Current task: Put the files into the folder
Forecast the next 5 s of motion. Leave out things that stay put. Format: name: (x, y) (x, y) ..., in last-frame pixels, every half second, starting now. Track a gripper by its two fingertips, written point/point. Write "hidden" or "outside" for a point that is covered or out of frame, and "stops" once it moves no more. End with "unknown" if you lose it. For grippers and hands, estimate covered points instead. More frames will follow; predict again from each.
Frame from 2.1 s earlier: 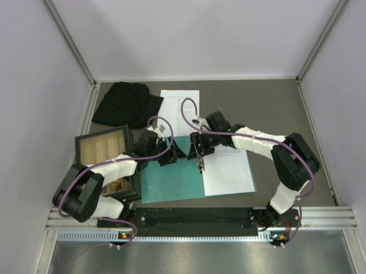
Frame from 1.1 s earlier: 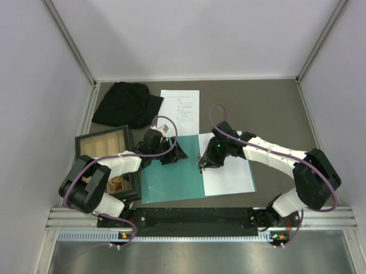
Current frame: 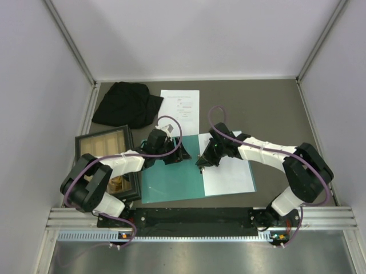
teal folder: (197, 165) (196, 165) (197, 165) (197, 165) (200, 165) (202, 164) (203, 164) (204, 163) (203, 164) (202, 165) (205, 165)
white sheet with text paragraphs: (225, 163) (224, 162) (225, 161) (225, 160) (228, 161) (230, 162) (231, 161) (232, 160) (231, 164) (230, 166) (233, 166)
robot's left gripper: (181, 160)/(191, 157) (191, 154)/(198, 152) (196, 155)/(199, 155) (195, 155)/(198, 155) (200, 154)/(200, 154) (202, 155)/(202, 155) (203, 154)/(203, 154) (204, 153)/(204, 153) (203, 154)/(204, 154) (193, 152)/(198, 152) (201, 163)/(201, 163)
robot's right gripper: (197, 164)/(197, 164) (198, 166)/(198, 167) (199, 167)/(199, 167) (199, 167)/(199, 167) (204, 170)/(204, 170) (207, 171)/(207, 171) (209, 172)/(209, 172) (207, 171)/(207, 171) (211, 165)/(218, 167) (227, 156)/(236, 157) (226, 161)/(235, 161)

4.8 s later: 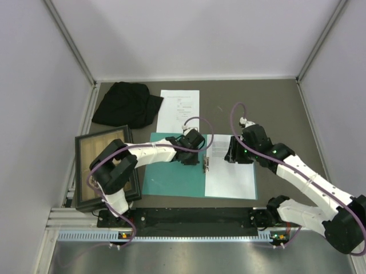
teal folder: (202, 165) (217, 165) (232, 164) stops
white form sheet with sparse text: (178, 113) (178, 113) (178, 113) (178, 113) (178, 113) (179, 112) (178, 112) (178, 111) (179, 110) (180, 110) (186, 100)
white sheet with text paragraphs: (230, 166) (245, 166) (260, 166) stops
robot's left gripper: (195, 164)/(195, 164) (219, 163)/(219, 163) (219, 161)/(226, 160) (181, 116)/(186, 113) (175, 117)/(179, 115) (175, 119)/(179, 116) (176, 118)/(179, 116) (176, 118)/(180, 115) (176, 117)/(180, 115) (176, 117)/(180, 115) (176, 112)/(183, 108)
robot's right gripper: (226, 158)/(235, 158) (232, 162)/(241, 162) (246, 143)/(256, 146) (207, 105)/(222, 108) (187, 112)/(202, 112) (185, 114)/(200, 114) (178, 111)/(192, 114) (179, 110)/(190, 115) (181, 104)/(190, 109) (185, 104)/(189, 107) (189, 95)/(189, 95)

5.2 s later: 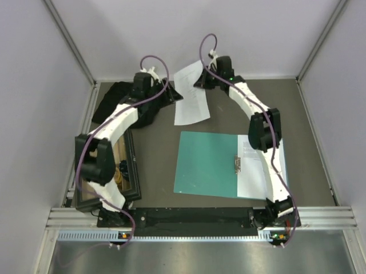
white form sheet with sparse text: (191, 94) (201, 74) (209, 113) (215, 141) (217, 140) (217, 138) (215, 136) (214, 132) (212, 135) (210, 145) (208, 155)
robot's left gripper: (175, 102)/(182, 98) (167, 145)/(174, 141) (166, 165)/(172, 160) (167, 171)/(173, 167) (168, 175)/(174, 172) (170, 176)/(176, 173) (172, 177)/(178, 174) stops
robot's right gripper: (193, 86)/(193, 86) (206, 89)/(206, 89) (214, 128)/(214, 128) (220, 134)/(220, 134) (224, 131)/(224, 131) (222, 129)/(222, 129) (219, 127)/(219, 127) (218, 122)/(218, 122) (214, 126)/(214, 126) (215, 136)/(215, 136) (215, 146)/(215, 146)

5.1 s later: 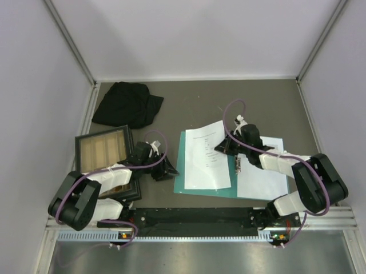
white form sheet with sparse text: (207, 157) (208, 159) (206, 161) (204, 162) (203, 161) (200, 161) (199, 161) (200, 163) (200, 163) (206, 164) (206, 164)
robot's left gripper: (173, 177)/(179, 174) (172, 177)/(178, 174) (174, 178)/(180, 175) (174, 179)/(180, 175) (174, 179)/(180, 175) (174, 179)/(180, 175) (174, 179)/(180, 175) (174, 179)/(180, 175) (173, 179)/(179, 175) (168, 164)/(178, 161) (170, 170)/(179, 167)
robot's right gripper: (215, 148)/(216, 148) (221, 156)/(226, 157) (225, 167)/(225, 167) (221, 166)/(221, 166) (220, 164)/(220, 164) (216, 164)/(216, 164) (216, 165)/(216, 165) (216, 167)/(216, 167) (213, 164)/(220, 166) (237, 168)/(246, 169) (239, 163)/(243, 163)

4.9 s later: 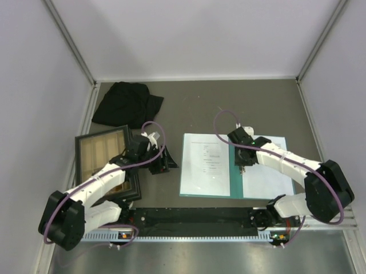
teal folder: (237, 166) (237, 165) (235, 163) (232, 158) (230, 155) (229, 153) (227, 151) (225, 149) (224, 148) (223, 148) (221, 149)
white form sheet with sparse text: (206, 164) (205, 163) (203, 160) (201, 155) (199, 151) (198, 148) (197, 145) (196, 141) (196, 139) (196, 138) (193, 140)
white sheet with text paragraphs: (266, 167) (266, 166) (264, 164) (260, 160) (258, 157) (257, 157) (255, 157) (253, 157) (252, 157) (251, 158) (249, 159)
robot's left gripper: (170, 170)/(179, 167) (170, 170)/(179, 167) (166, 170)/(177, 164) (163, 167)/(176, 160) (167, 170)/(179, 162) (169, 176)/(178, 165) (176, 177)/(182, 162) (179, 170)/(181, 161) (181, 164)/(182, 162) (180, 162)/(181, 158) (183, 160)/(183, 156)
robot's right gripper: (239, 163)/(243, 163) (238, 163)/(241, 163) (239, 160)/(240, 160) (234, 152)/(234, 152) (235, 149)/(235, 149) (233, 145)/(233, 145) (231, 145)/(231, 145) (229, 144)/(229, 144) (229, 143)/(229, 143) (228, 144)/(228, 144) (225, 145)/(225, 145)

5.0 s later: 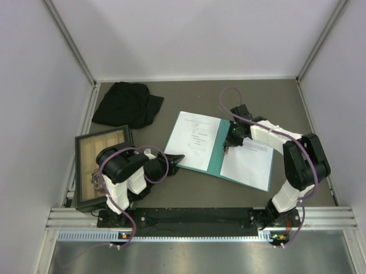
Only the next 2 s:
teal folder: (221, 150) (218, 147) (209, 141) (212, 141) (218, 146)
white form sheet with sparse text: (193, 140) (192, 135) (189, 123) (202, 127) (220, 142)
white sheet with text paragraphs: (249, 159) (247, 158) (227, 151) (220, 150) (220, 150)
robot's left gripper: (183, 160)/(183, 155) (184, 151)/(184, 151) (176, 135)/(176, 135) (195, 146)/(195, 146) (214, 167)/(225, 180)
robot's right gripper: (225, 145)/(225, 145) (221, 143)/(226, 144) (225, 131)/(241, 134) (249, 131)/(265, 137) (254, 132)/(271, 139)

